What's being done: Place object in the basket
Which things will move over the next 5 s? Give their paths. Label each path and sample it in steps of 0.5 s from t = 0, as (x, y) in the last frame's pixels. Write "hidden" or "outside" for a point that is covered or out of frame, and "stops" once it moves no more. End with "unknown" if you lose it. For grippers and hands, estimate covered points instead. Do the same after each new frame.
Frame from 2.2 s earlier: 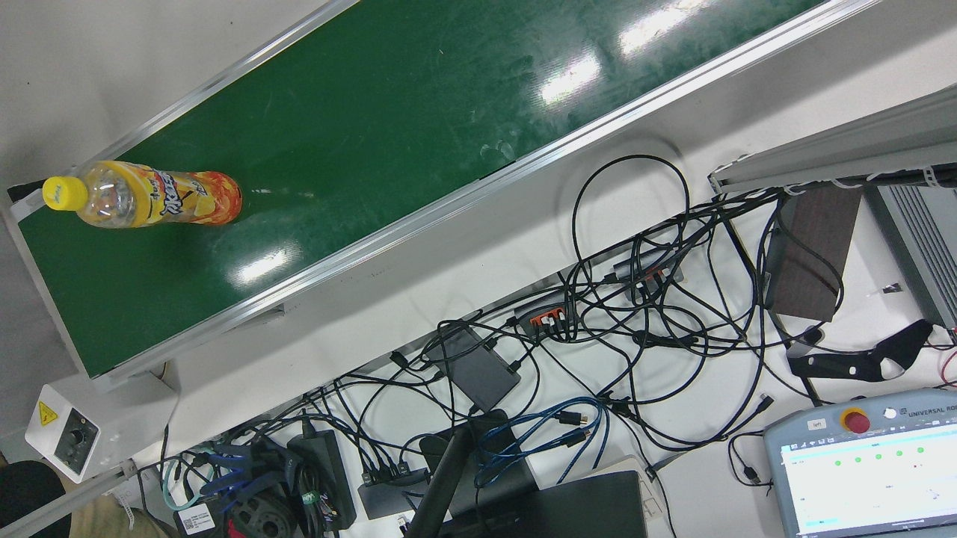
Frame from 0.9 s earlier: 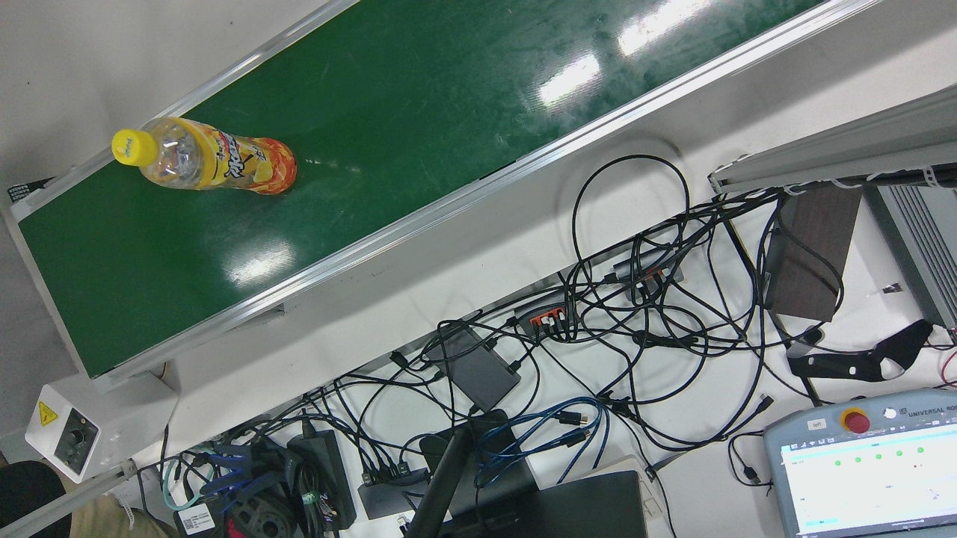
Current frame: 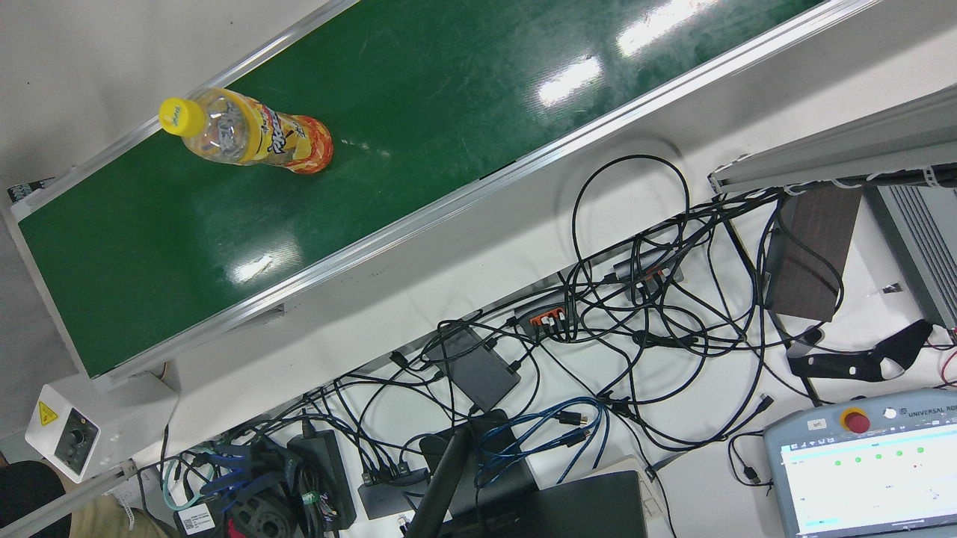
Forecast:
iced tea bottle with yellow cap: (251, 133) (277, 117) (302, 101) (329, 85) (357, 68) (385, 52) (415, 37) (446, 23) (477, 13) (509, 7) (541, 2)

